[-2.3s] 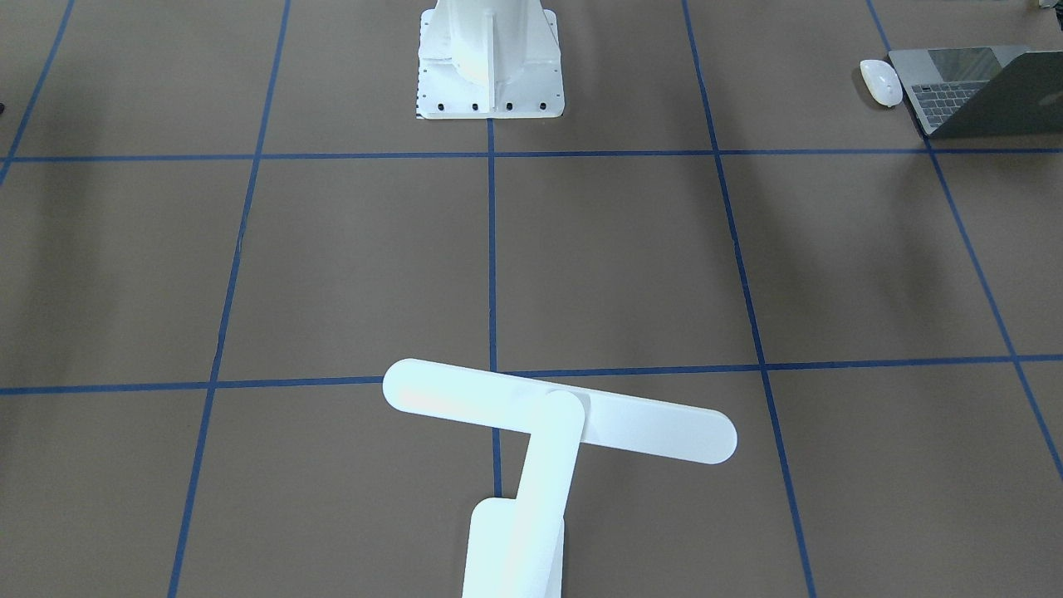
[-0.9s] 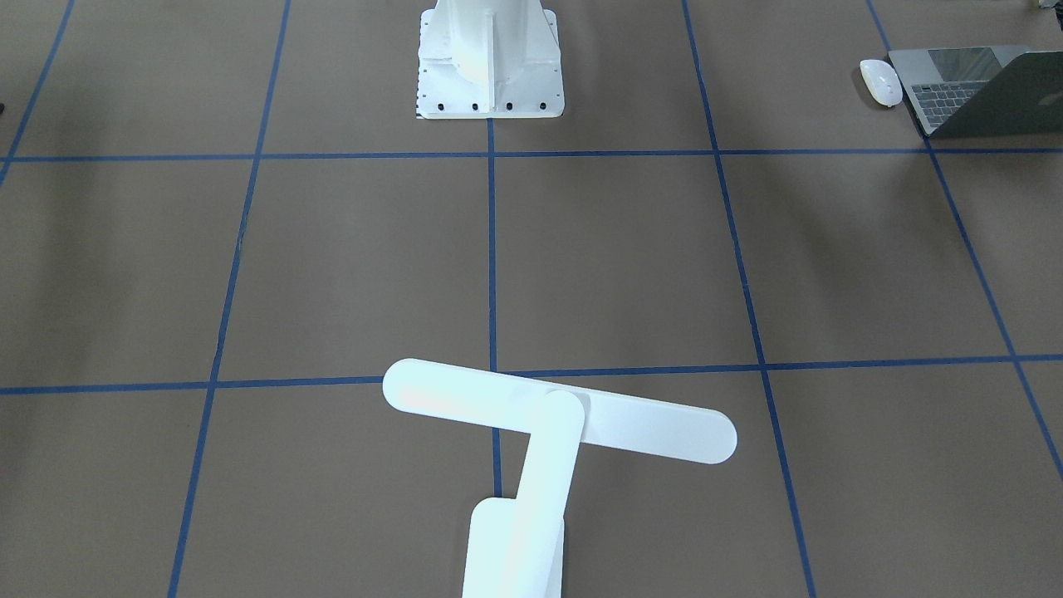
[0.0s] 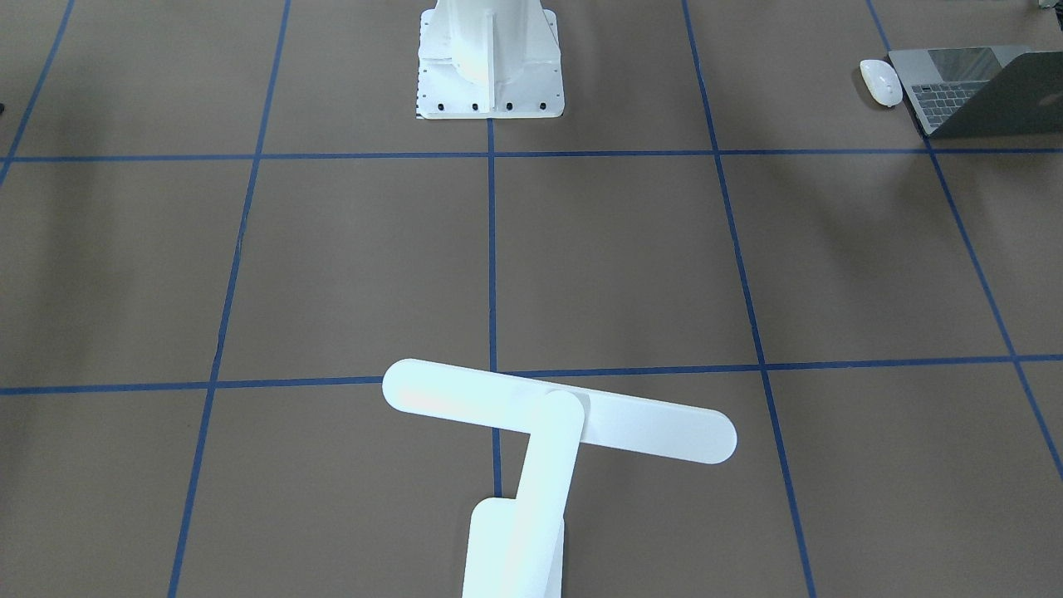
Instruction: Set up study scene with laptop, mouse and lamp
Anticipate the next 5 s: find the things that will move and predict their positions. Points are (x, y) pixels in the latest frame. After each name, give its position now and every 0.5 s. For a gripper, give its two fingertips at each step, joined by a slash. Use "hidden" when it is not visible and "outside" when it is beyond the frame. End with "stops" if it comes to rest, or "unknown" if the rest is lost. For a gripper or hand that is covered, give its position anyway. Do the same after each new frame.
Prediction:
grey laptop: (983, 93) (1004, 105) (1024, 116) (1015, 147) (985, 193) (909, 229) (770, 252) (632, 275) (555, 298) (550, 320) (550, 324)
robot's left gripper: outside outside outside outside outside (985, 181)/(986, 184) (742, 172)/(742, 176) (598, 230)/(598, 234) (547, 313)/(547, 317) (557, 346)/(557, 350) (561, 355)/(561, 359)

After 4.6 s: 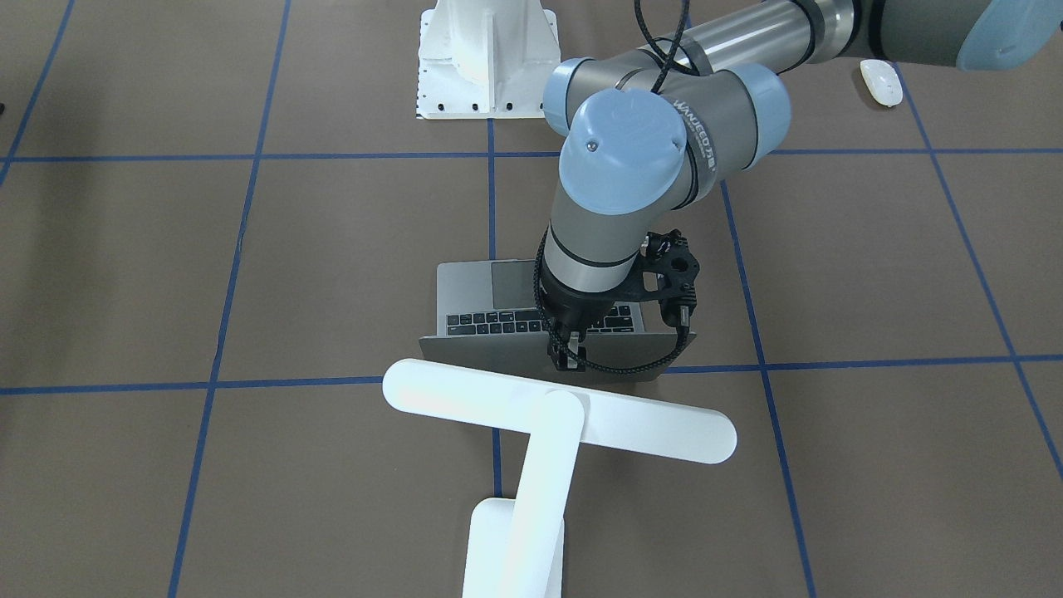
robot's left gripper: (558, 348)/(558, 352) (564, 356)/(564, 361) (579, 343)/(579, 381) (664, 247)/(663, 308) (772, 175)/(741, 214) (832, 160)/(782, 183) (850, 148)/(794, 163) (854, 124)/(797, 134) (858, 114)/(801, 123) stops

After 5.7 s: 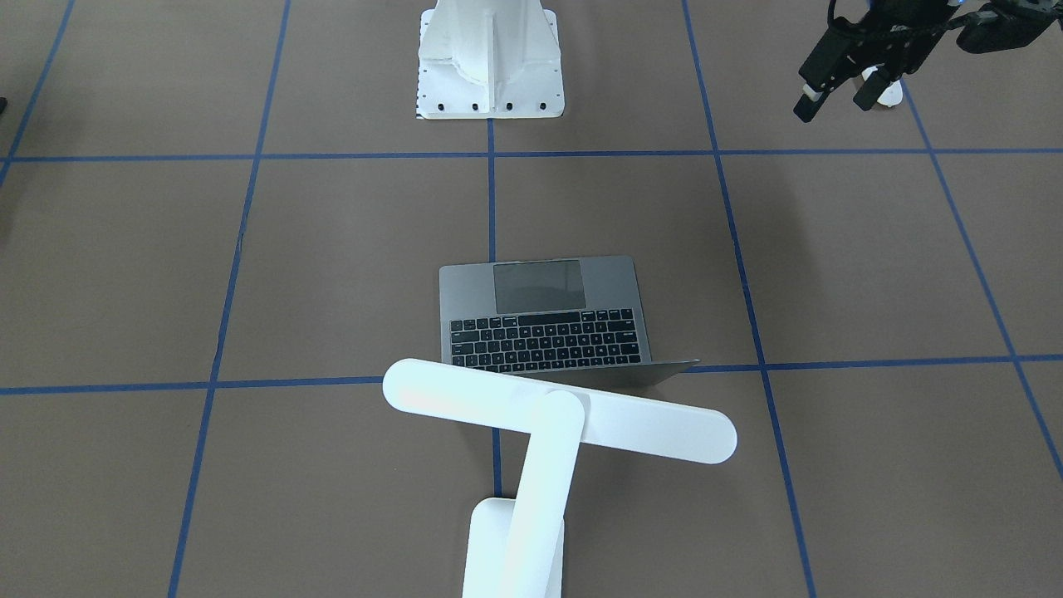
black mouse pad: hidden hidden hidden (59, 197) (177, 247) (254, 275) (314, 298) (333, 308) (334, 313) stops
robot's right gripper: outside outside outside (28, 194)/(28, 195) (189, 248)/(189, 248) (280, 294)/(280, 294) (320, 318)/(320, 318) (349, 337)/(346, 340) (371, 355)/(359, 367) (356, 371)/(343, 382) (278, 355)/(257, 359)

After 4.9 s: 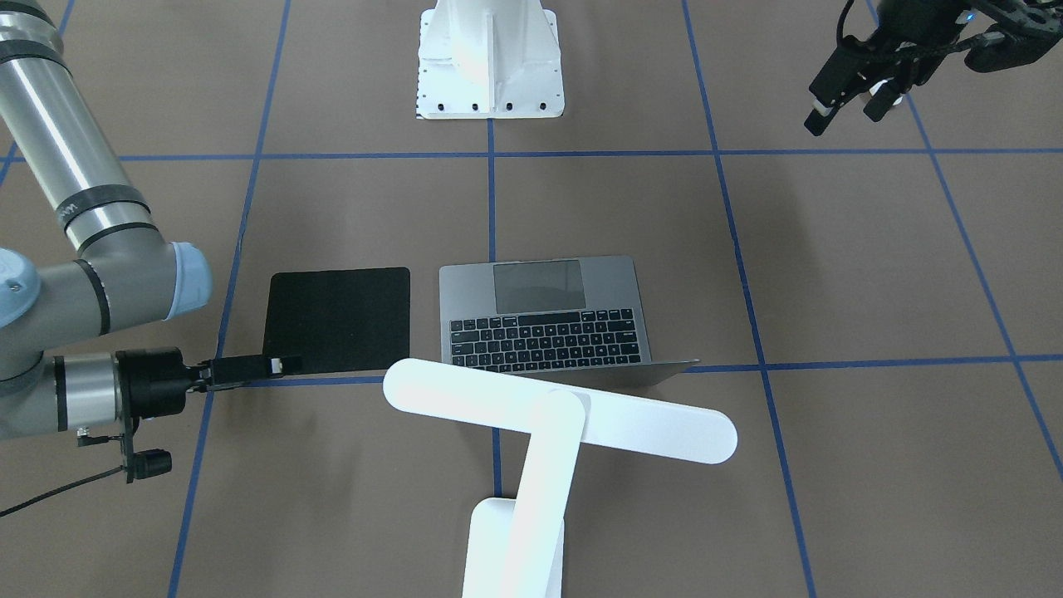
robot's left gripper: (868, 118)/(813, 131) (896, 122)/(834, 130) (926, 127)/(859, 128) (950, 145)/(887, 137) (979, 135)/(926, 131) (994, 104)/(950, 105) (975, 84)/(934, 87) (937, 90)/(895, 95) (918, 84)/(876, 90) (917, 80)/(876, 85) (909, 79)/(868, 84)
robot's right gripper: (306, 365)/(289, 371) (196, 324)/(168, 325) (61, 296)/(21, 306) outside outside outside outside outside stops

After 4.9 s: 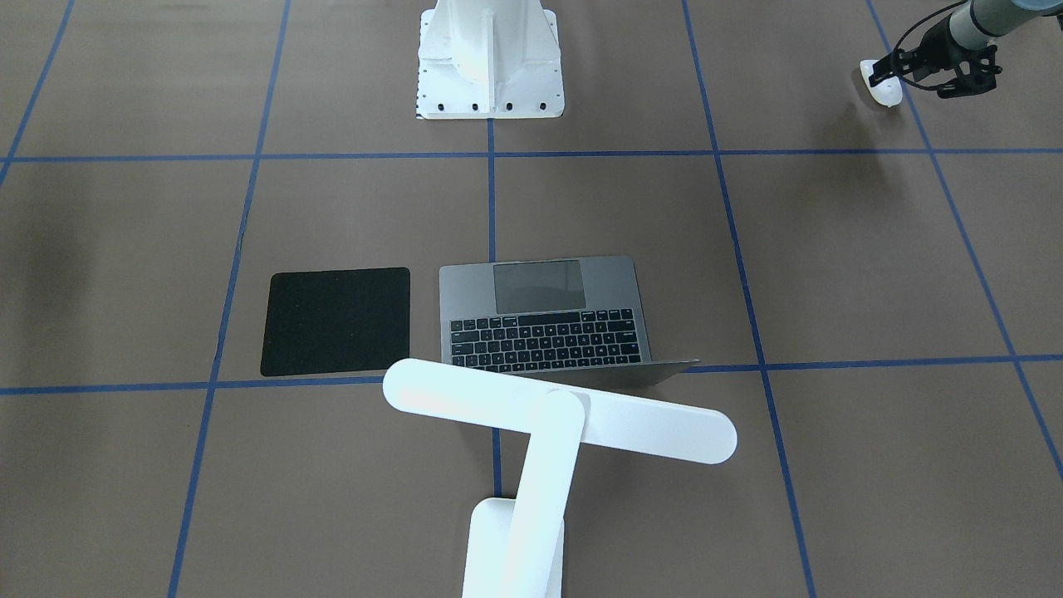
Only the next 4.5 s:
white computer mouse: (880, 81) (881, 81) (882, 81) (871, 78) (851, 72) (784, 84) (696, 105) (594, 148) (482, 212) (369, 275)
robot's left gripper: (912, 79)/(871, 83) (898, 81)/(857, 86) (896, 81)/(864, 84) (896, 77)/(870, 80) (876, 73)/(851, 74) (814, 62)/(791, 59) (722, 87)/(695, 84) (595, 142)/(560, 140) (450, 214)/(408, 215) (378, 268)/(336, 271)

